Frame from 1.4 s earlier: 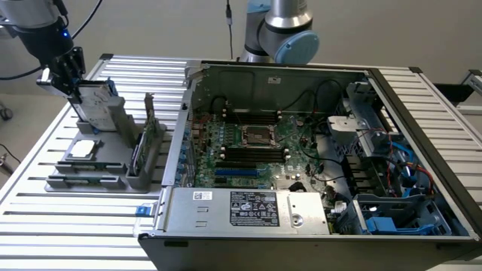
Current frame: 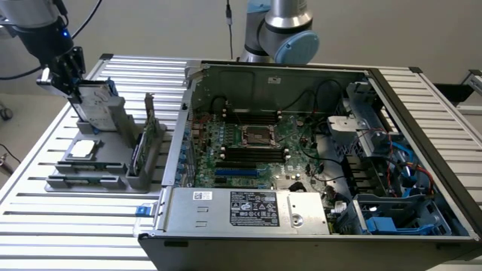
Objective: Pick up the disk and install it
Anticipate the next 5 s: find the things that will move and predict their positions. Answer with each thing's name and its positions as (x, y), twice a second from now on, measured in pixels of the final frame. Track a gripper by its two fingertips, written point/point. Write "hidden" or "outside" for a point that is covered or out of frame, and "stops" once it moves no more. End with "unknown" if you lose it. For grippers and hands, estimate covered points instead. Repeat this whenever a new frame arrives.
hard disk in blue caddy: (98, 107) (95, 102) (93, 97) (90, 92) (87, 83) (85, 73) (84, 64) (89, 59) (93, 54) (98, 49) (104, 44)
gripper: (84, 98)/(80, 104) (83, 95)/(79, 102) (80, 90)/(76, 97) (76, 82)/(71, 88) (71, 73)/(66, 80) (67, 64)/(63, 70) (68, 54)/(63, 61) (69, 44)/(64, 51) (71, 36)/(65, 43) (77, 34)/(72, 41) (86, 34)/(82, 40)

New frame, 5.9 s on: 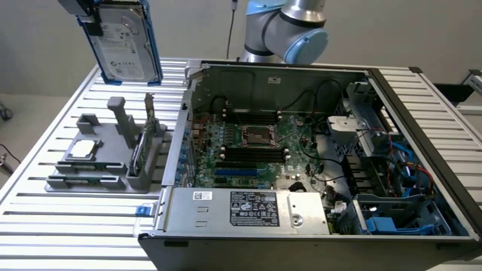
hard disk in blue caddy: (123, 43) (133, 42) (145, 42) (156, 42) (168, 42) (180, 41) (191, 41) (204, 41) (216, 43) (228, 45) (240, 47)
gripper: (106, 33)/(102, 40) (117, 33)/(113, 40) (129, 33)/(126, 40) (141, 32)/(137, 40) (152, 31)/(150, 39) (164, 30)/(162, 38) (176, 30)/(174, 37) (187, 30)/(186, 37) (199, 30)/(198, 39) (211, 33)/(211, 41) (222, 36)/(222, 44)

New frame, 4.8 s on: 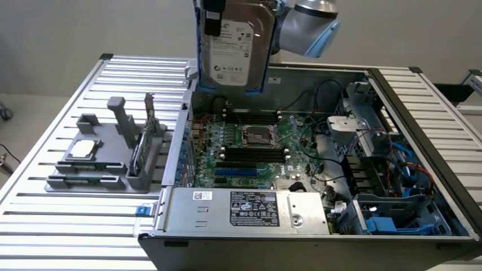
hard disk in blue caddy: (236, 46) (247, 49) (258, 53) (269, 56) (281, 61) (293, 65) (306, 70) (316, 75) (325, 82) (336, 89) (348, 96)
gripper: (218, 35)/(218, 43) (229, 38)/(229, 46) (239, 41)/(240, 50) (250, 46)/(251, 55) (262, 50)/(263, 60) (273, 55)/(275, 65) (284, 60)/(286, 71) (294, 66)/(297, 76) (301, 72)/(304, 83) (308, 80)/(312, 91) (321, 86)/(326, 98)

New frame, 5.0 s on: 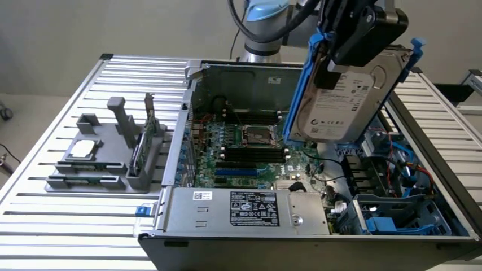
hard disk in blue caddy: (348, 96) (366, 102) (382, 110) (395, 119) (407, 128) (420, 137) (432, 146) (446, 155) (451, 164) (452, 167) (451, 169)
gripper: (321, 86)/(326, 98) (340, 91)/(346, 103) (353, 100)/(359, 113) (363, 111)/(370, 125) (375, 121)/(383, 137) (394, 129)/(403, 145) (415, 133)/(425, 150) (431, 140)/(443, 157) (436, 149)/(448, 167) (434, 152)/(445, 170) (432, 155)/(445, 172)

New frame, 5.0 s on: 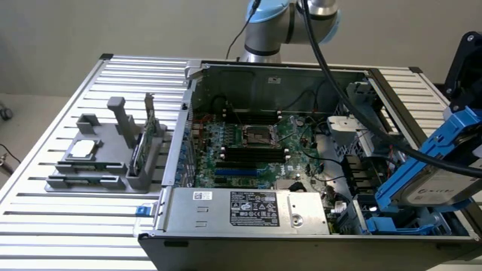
hard disk in blue caddy: (451, 169) (445, 173) (440, 174) (437, 174) (432, 174) (429, 176) (427, 177) stops
gripper: (432, 155)/(445, 172) (427, 159)/(438, 176) (423, 161)/(434, 178) (421, 161)/(431, 178) (417, 161)/(427, 178) (415, 163)/(424, 180) (413, 163)/(422, 180) (411, 164)/(420, 181) (410, 165)/(418, 181) stops

